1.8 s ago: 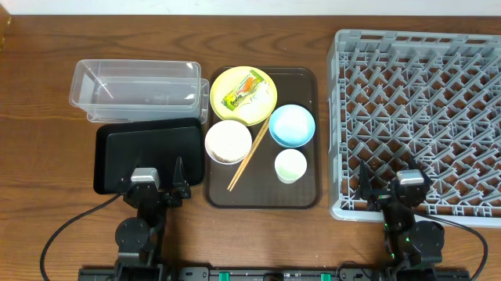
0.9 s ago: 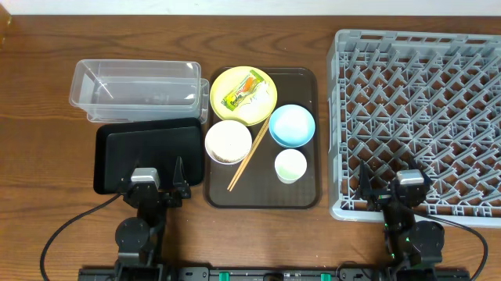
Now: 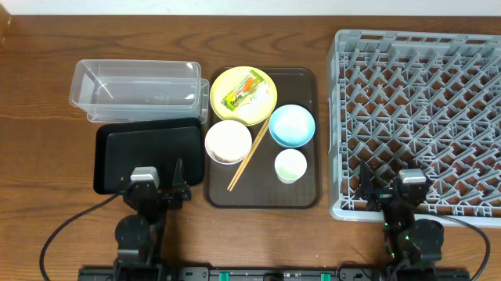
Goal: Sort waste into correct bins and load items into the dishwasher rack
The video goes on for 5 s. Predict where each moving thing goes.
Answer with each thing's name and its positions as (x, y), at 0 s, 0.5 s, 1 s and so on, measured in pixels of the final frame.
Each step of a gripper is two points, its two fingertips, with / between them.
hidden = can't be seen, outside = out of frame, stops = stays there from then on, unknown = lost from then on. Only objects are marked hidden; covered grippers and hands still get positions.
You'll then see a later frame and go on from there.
crumpled white napkin: (255, 98) (255, 98) (255, 98) (255, 98) (255, 98) (255, 98) (256, 93) hidden hidden (171, 101) (169, 101)
robot's left gripper: (142, 164)/(179, 161) (139, 162)/(178, 157) (147, 148)/(186, 143) (190, 72)/(227, 78) (238, 84)/(268, 94) (245, 103)/(263, 109) (253, 107)/(254, 107) (209, 75)/(210, 75) (163, 88)/(182, 72) (219, 71)/(246, 81) (230, 89)/(252, 102)
robot's right gripper: (363, 162)/(406, 159) (368, 149)/(412, 150) (364, 142)/(406, 141) stops

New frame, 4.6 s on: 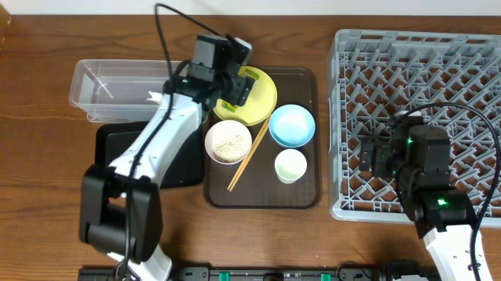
green snack wrapper: (241, 91) (241, 91) (241, 91) (229, 65) (178, 76) (153, 96) stops
robot's left gripper: (225, 72)/(251, 85) (230, 92)/(252, 105) (238, 104)/(243, 106) (237, 87)/(238, 87) (164, 83)/(165, 82) (151, 94)/(171, 72) (214, 112)/(241, 110) (235, 139)/(257, 139) (244, 139)/(258, 140) (252, 144)/(253, 144) (247, 143)/(248, 143)

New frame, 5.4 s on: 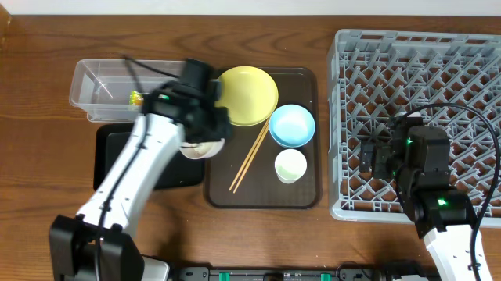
white bowl: (201, 137) (177, 149) (174, 145) (174, 145) (175, 146) (175, 139) (174, 128) (201, 137) (229, 145) stops
rice: (203, 143) (169, 158) (166, 163) stops
robot's left gripper: (220, 132)/(221, 132) (182, 140)/(182, 140) (163, 132)/(163, 131) (163, 130)/(162, 129) (162, 129)/(162, 129) (158, 122)/(158, 122) (172, 118)/(172, 117) (237, 144)/(238, 144) (241, 146)/(253, 147) (246, 133)/(263, 136) (272, 166)/(284, 171)

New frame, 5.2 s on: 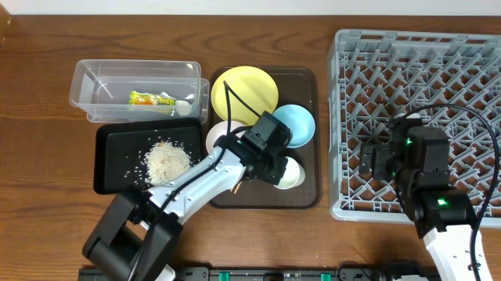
white cup: (287, 173) (268, 117) (286, 111) (296, 121) (301, 124) (302, 125) (302, 128) (313, 128) (343, 123) (412, 135) (408, 144)
robot's left gripper: (276, 170)/(277, 171) (257, 114)/(257, 114) (280, 117)/(280, 117) (291, 128)/(291, 128) (294, 131)/(295, 131) (295, 132)/(295, 132) (296, 134)/(297, 132) (275, 126)/(282, 123) (211, 126)/(220, 123) (197, 127)/(207, 124) (197, 129)/(207, 126)
robot's right gripper: (362, 145)/(405, 145) (347, 135)/(386, 129) (303, 152)/(317, 125) (302, 142)/(313, 108) (304, 141)/(310, 110) (298, 145)/(302, 115) (298, 141)/(301, 119) (299, 135)/(308, 121) (339, 128)/(359, 125) (403, 139)/(430, 143) (400, 142)/(424, 147)

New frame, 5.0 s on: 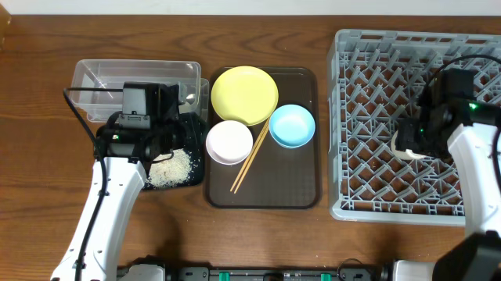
white cup: (408, 144) (402, 150) (399, 148) hidden hidden hidden (399, 148) (399, 148) (399, 148) (399, 148) (395, 150)
blue bowl: (292, 126) (292, 126) (292, 126) (292, 126) (292, 126) (301, 101) (349, 44) (381, 39) (382, 47) (379, 53) (370, 58)
robot's left gripper: (197, 129)/(207, 126) (196, 129)/(207, 126) (188, 137)/(199, 133) (154, 157)/(169, 148) stops
robot's right gripper: (400, 142)/(424, 147) (389, 142)/(429, 150) (348, 96)/(384, 94) (295, 112)/(314, 102) (304, 121)/(312, 118) (324, 91)/(324, 91) (387, 30)/(387, 30) (400, 31)/(400, 31) (399, 40)/(399, 40) (392, 55)/(392, 55) (381, 63)/(381, 63)

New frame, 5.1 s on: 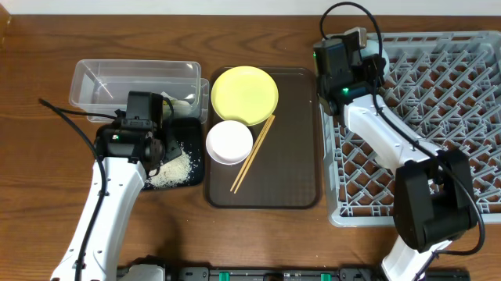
blue bowl: (368, 59) (366, 48) (364, 50) (361, 53) (358, 57) (353, 62) (344, 71) (345, 81) (345, 81) hidden hidden
robot's right gripper: (381, 62)/(381, 62) (382, 47)/(382, 47) (378, 50)/(378, 50) (385, 43)/(385, 43) (385, 55)/(385, 55) (364, 72)/(369, 70) (336, 79)/(352, 74) (311, 103)/(311, 103) (326, 103)/(326, 103) (331, 100)/(331, 100) (320, 104)/(320, 104)

